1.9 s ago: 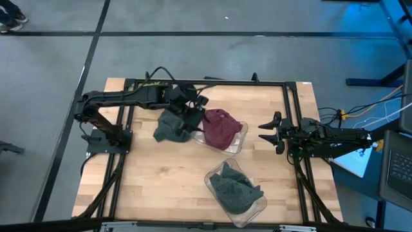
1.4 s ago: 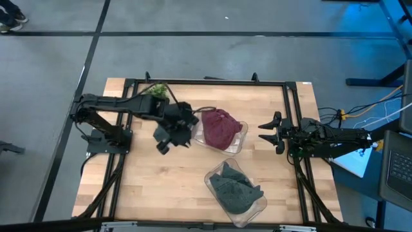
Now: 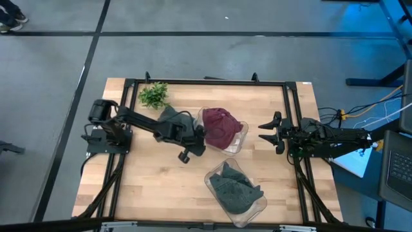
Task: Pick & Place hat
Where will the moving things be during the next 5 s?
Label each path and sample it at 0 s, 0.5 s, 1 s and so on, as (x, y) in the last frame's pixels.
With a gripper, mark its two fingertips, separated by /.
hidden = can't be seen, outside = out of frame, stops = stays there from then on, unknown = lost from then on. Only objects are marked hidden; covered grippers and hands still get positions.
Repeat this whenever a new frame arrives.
maroon cap: (222, 128) (226, 122) (230, 117) (234, 107) (236, 102) stops
clear plastic container: (221, 131) (226, 126) (230, 120) (233, 111) (234, 107) stops
dark green cap: (174, 126) (174, 126) (174, 126) (174, 126) (174, 126) (174, 126) (174, 126) (174, 126) (174, 126) (175, 127) (176, 135)
robot's left gripper: (202, 148)/(202, 148) (210, 141)/(210, 141) (219, 134)/(219, 134) (224, 123)/(224, 123) (224, 108)/(224, 108) (215, 109)/(215, 109) (191, 123)/(191, 123) (179, 140)/(179, 140) (174, 120)/(174, 120) (172, 119)/(172, 119) (174, 131)/(174, 131)

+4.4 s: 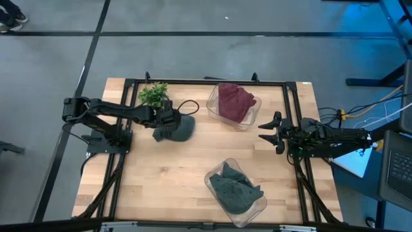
dark green cap: (174, 126) (176, 133) (174, 148) (169, 166) (162, 179) (160, 186) (166, 185) (170, 183) (173, 184) (182, 183) (185, 178)
robot's left gripper: (173, 118)/(173, 118) (174, 128)/(174, 128) (173, 145)/(173, 145) (168, 161)/(168, 161) (157, 178)/(157, 178) (155, 180)/(155, 180) (173, 175)/(173, 175) (174, 174)/(174, 174) (163, 178)/(163, 178) (182, 179)/(182, 179) (186, 171)/(186, 171)

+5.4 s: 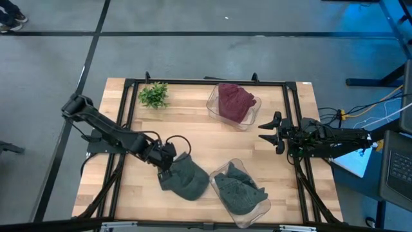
dark green cap: (185, 178) (185, 178) (185, 178) (184, 178) (183, 178) (183, 178) (183, 178) (182, 178) (176, 169) (175, 163) (173, 160)
robot's right gripper: (259, 135)/(258, 127) (259, 135)/(258, 127) (259, 135)/(258, 127) (259, 135)/(258, 127) (259, 135)/(258, 127) (259, 135)/(258, 127) (259, 135)/(258, 127) (258, 136)/(258, 127) (258, 136)/(258, 127) (260, 130)/(258, 129) (267, 130)/(263, 129)

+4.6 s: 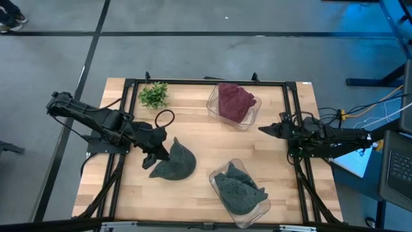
dark green cap: (174, 162) (173, 160) (171, 160) (168, 168) (167, 166) (163, 166) (158, 167) (154, 175) stops
dark green cap: (240, 189) (240, 189) (240, 189) (241, 190) (243, 190) (233, 182) (215, 167) (206, 161) stops
clear plastic container: (240, 193) (240, 193) (240, 193) (240, 193) (240, 193) (229, 184) (211, 169) (202, 162) stops
robot's left gripper: (169, 157)/(169, 158) (169, 156)/(169, 158) (168, 158)/(168, 160) (164, 164)/(164, 166) (163, 163)/(162, 165) (163, 163)/(162, 165) (162, 163)/(162, 165) (152, 172)/(151, 173) stops
robot's right gripper: (260, 129)/(258, 128) (267, 134)/(263, 132) (269, 169)/(267, 166) (277, 218)/(278, 213) (270, 227)/(274, 221) (260, 212)/(265, 206) (241, 179)/(246, 174) (229, 160)/(232, 153) (249, 137)/(248, 128) (263, 135)/(260, 125) (277, 142)/(273, 131)

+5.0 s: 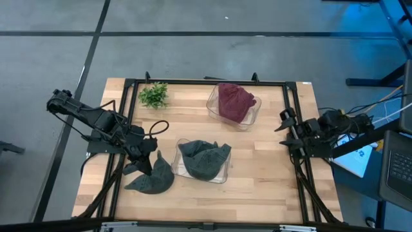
dark green cap: (151, 176) (150, 180) (148, 178) (149, 172) (147, 172) (149, 171) (153, 164) (160, 177) (180, 171) (198, 165) (199, 160)
robot's left gripper: (151, 172)/(151, 174) (149, 174)/(149, 176) (146, 175)/(145, 176) (144, 167)/(143, 168) (143, 167)/(142, 168) (144, 167)/(143, 169) (140, 163)/(138, 165) (147, 173)/(145, 175) (167, 172)/(165, 174) (188, 162)/(186, 163) (193, 148)/(191, 150)
robot's right gripper: (277, 142)/(273, 131) (279, 143)/(275, 132) (272, 145)/(270, 134) (263, 146)/(261, 136) stops

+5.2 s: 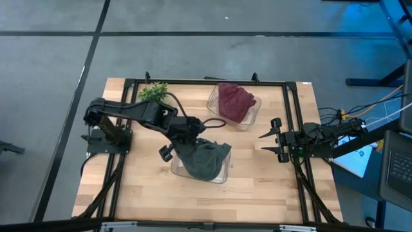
robot's left gripper: (193, 148)/(191, 149) (198, 156)/(197, 157) (199, 158)/(197, 160) (203, 154)/(200, 157) (206, 147)/(203, 150) (208, 146)/(204, 150) (208, 140)/(202, 148) (204, 133)/(198, 142) (191, 129)/(186, 139) (171, 124)/(166, 134) (152, 123)/(149, 133)

